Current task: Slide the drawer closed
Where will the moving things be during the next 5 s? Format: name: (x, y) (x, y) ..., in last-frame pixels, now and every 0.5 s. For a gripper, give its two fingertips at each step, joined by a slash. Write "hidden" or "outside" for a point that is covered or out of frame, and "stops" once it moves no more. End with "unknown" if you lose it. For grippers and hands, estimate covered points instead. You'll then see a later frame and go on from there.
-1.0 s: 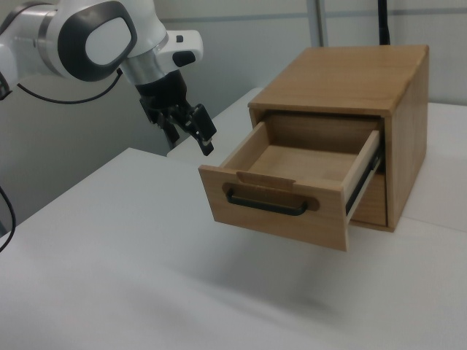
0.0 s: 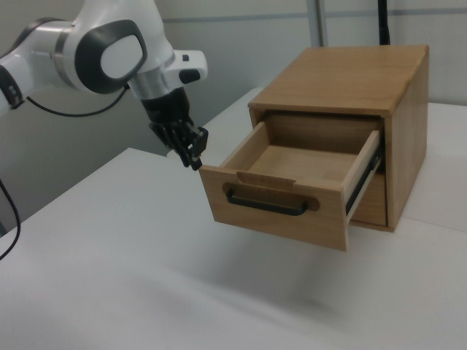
wooden drawer with black handle: (295, 179) (297, 177) (298, 175) (303, 168) (319, 146) (326, 134) stops
gripper: (200, 168)/(192, 165) (222, 191)/(221, 191) (231, 197)/(230, 197) (243, 187)/(242, 187) (276, 153)/(276, 153) (289, 131)/(289, 131) (282, 119)/(282, 119) (263, 117)/(263, 117) (224, 131)/(215, 128) (220, 171)/(194, 161) (220, 180)/(188, 170)

